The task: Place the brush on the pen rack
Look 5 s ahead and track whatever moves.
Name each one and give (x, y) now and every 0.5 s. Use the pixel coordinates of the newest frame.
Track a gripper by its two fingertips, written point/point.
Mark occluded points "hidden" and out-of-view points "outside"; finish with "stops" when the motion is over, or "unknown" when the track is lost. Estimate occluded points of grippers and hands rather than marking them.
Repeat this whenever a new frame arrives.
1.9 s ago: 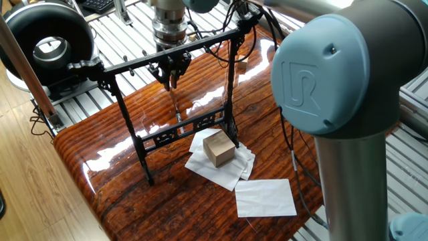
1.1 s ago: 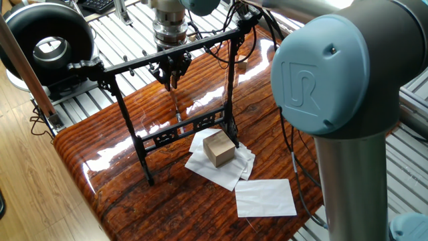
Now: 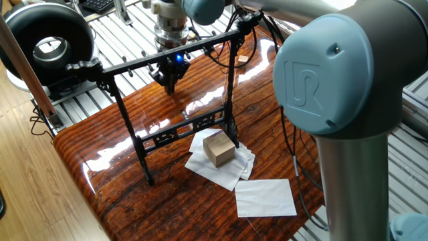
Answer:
calligraphy brush: (175, 98) (176, 97) (177, 96) (176, 94) (171, 89) (156, 78) (141, 72) (128, 70) (120, 69) (116, 69) (112, 70)
gripper: (169, 91)/(169, 90) (171, 91)/(171, 91) (171, 90)/(171, 90) (169, 88)/(170, 88) (164, 82)/(164, 82) (145, 72)/(145, 72) (129, 65)/(129, 65) (115, 62)/(115, 61) (108, 59)/(108, 59) (97, 59)/(97, 59) (96, 59)/(97, 59)

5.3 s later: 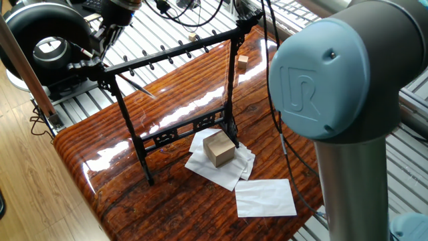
calligraphy brush: (113, 70) (114, 71) (116, 70) (117, 70) (118, 69) (128, 68) (140, 67) (148, 67) (149, 68) (155, 69) (160, 70)
gripper: (97, 60)/(98, 60) (100, 62)/(100, 62) (103, 62)/(103, 62) (105, 62)/(105, 62) (104, 59)/(104, 59) (111, 56)/(111, 56) (114, 56)/(115, 56) (134, 60)/(134, 60) (132, 61)/(132, 61) (139, 63)/(139, 63) (148, 66)/(148, 65)

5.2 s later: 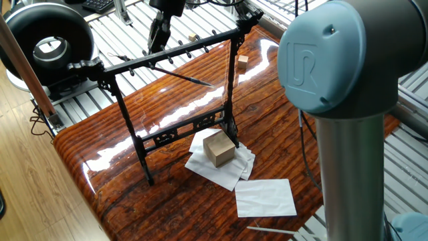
calligraphy brush: (163, 70) (166, 71) (174, 69) (178, 67) (177, 67) (183, 66) (192, 66) (197, 64) (194, 63) (200, 64) (205, 65)
gripper: (150, 66)/(150, 66) (153, 67)/(153, 67) (161, 66)/(161, 66) (166, 63)/(166, 63) (164, 63)/(164, 63) (171, 62)/(171, 62) (183, 61)/(183, 61) (184, 59)/(184, 59) (183, 58)/(183, 58) (191, 58)/(191, 58) (193, 59)/(193, 59)

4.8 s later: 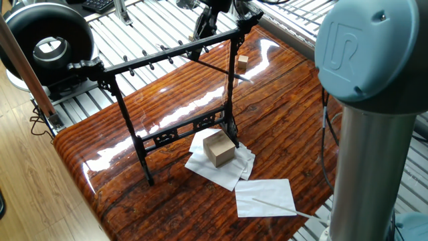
calligraphy brush: (204, 64) (207, 66) (211, 68) (211, 69) (210, 67) (218, 66) (227, 65) (237, 64) stops
gripper: (193, 59)/(193, 59) (194, 59)/(194, 59) (195, 62)/(195, 62) (195, 63)/(195, 63) (201, 64)/(201, 64) (210, 65)/(209, 65) (222, 65)/(222, 65) (227, 65)/(226, 65) stops

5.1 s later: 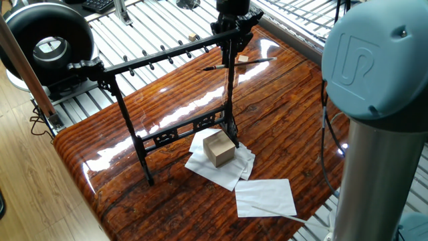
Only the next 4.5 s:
calligraphy brush: (237, 64) (230, 65) (223, 67) (225, 63) (229, 57) (233, 51) (237, 47) (239, 44) stops
gripper: (227, 66)/(227, 66) (219, 67)/(219, 67) (215, 67)/(215, 67) (213, 67)/(212, 67) (216, 58)/(215, 58) (223, 49)/(223, 49) (228, 44)/(228, 44) (230, 41)/(229, 41) stops

